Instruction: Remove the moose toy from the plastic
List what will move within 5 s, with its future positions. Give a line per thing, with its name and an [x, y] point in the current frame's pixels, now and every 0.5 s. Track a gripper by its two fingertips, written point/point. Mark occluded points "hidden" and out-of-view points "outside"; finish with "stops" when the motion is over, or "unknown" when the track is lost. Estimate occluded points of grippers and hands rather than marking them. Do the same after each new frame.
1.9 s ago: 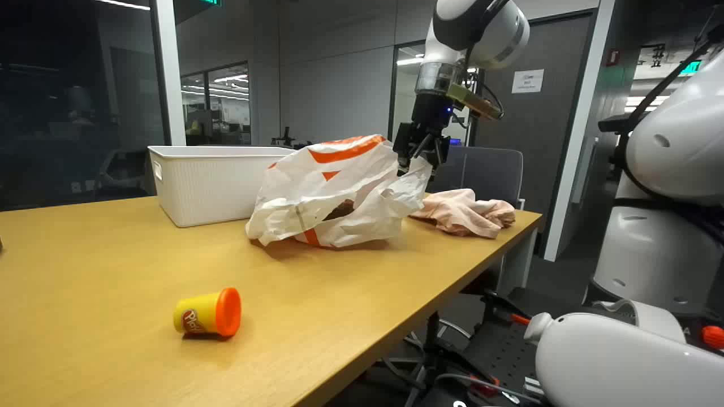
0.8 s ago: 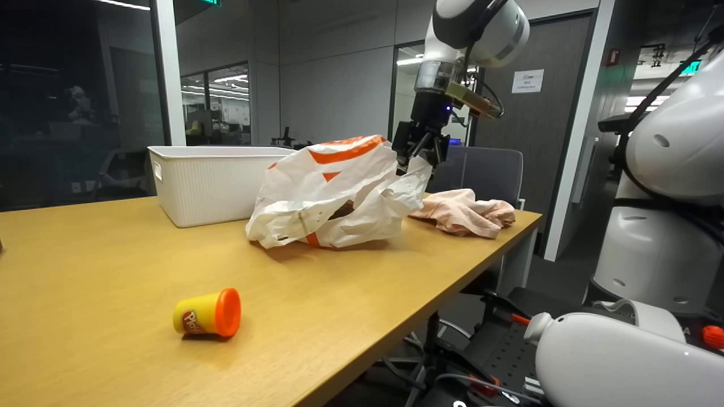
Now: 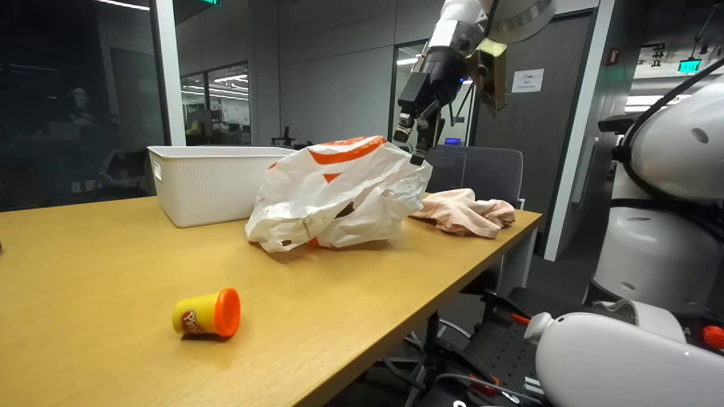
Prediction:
gripper: [416, 164]/[401, 144] [371, 199]/[353, 191] [348, 209]/[324, 213] [344, 216]/[324, 220] [331, 217]/[327, 218] [321, 204]/[319, 204] [312, 164]/[310, 164] [303, 152]/[301, 151] [310, 153]/[294, 150] [332, 137]/[298, 127] [381, 173]/[352, 161]

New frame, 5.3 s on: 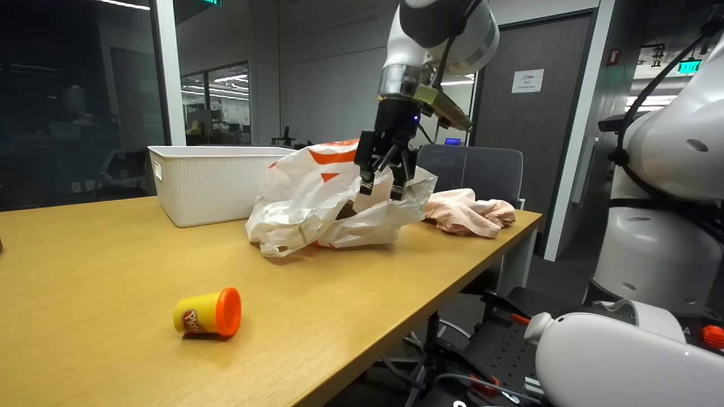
gripper: [394, 199]/[367, 195] [384, 200]/[358, 199] [387, 204]/[365, 213] [374, 194]/[351, 205] [355, 206]/[328, 212] [343, 193]/[318, 200] [351, 208]/[333, 221] [355, 198]/[345, 218] [351, 208]/[339, 224] [346, 213]/[342, 219] [344, 212]/[343, 214]

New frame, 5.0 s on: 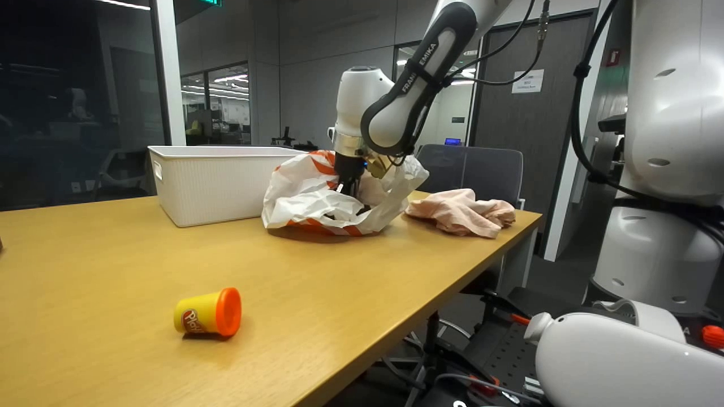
brown plush moose toy: [338, 213] [346, 201] [353, 189] [344, 173] [323, 157] [323, 167] [371, 184] [408, 189] [440, 160] [472, 116] [474, 90]
white and orange plastic bag: [343, 194] [354, 188] [365, 181] [352, 176] [332, 165] [325, 185] [338, 196] [367, 194] [383, 190] [390, 186] [393, 188]
gripper: [344, 212]/[343, 214] [363, 199]/[362, 201] [388, 199]/[387, 200] [360, 193]/[358, 193] [329, 162]/[327, 161] [329, 170]/[326, 168] [384, 188]/[382, 188] [419, 194]/[417, 195] [439, 160]/[437, 162] [485, 110]/[483, 114] [498, 82]/[497, 86]

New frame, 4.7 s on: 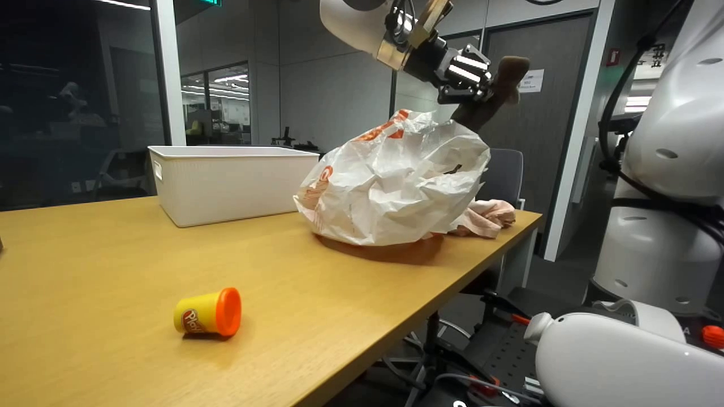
brown plush moose toy: [483, 102] [469, 85] [445, 79] [395, 95] [321, 112] [281, 112] [276, 110] [281, 109] [287, 108] [270, 172] [231, 275]
white and orange plastic bag: [393, 184] [393, 189] [392, 193] [382, 194] [328, 200] [296, 193] [291, 193] [294, 200] [297, 206] stops
yellow Play-Doh tub with orange lid: [208, 313] [208, 313] [208, 313] [208, 313] [210, 312] [209, 312] [208, 313] [208, 313] [208, 313] [207, 314] [192, 331]
gripper: [496, 95]/[494, 99] [493, 75]/[492, 80] [463, 65]/[461, 70] [416, 84]/[413, 88] [338, 113]/[334, 115] [303, 117]/[299, 117] [283, 97]/[279, 96] [295, 98]/[293, 95] [315, 123]/[314, 119] [307, 182]/[304, 178] [297, 203]/[280, 190]

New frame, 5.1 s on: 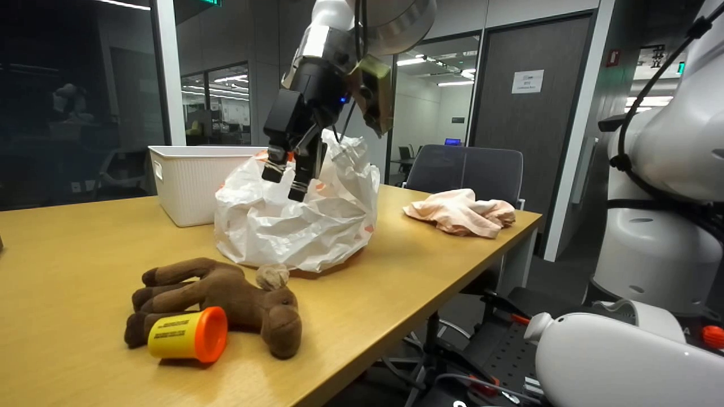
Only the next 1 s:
gripper: [296, 200]/[275, 184] [288, 195]/[256, 180] [347, 141]/[317, 122]

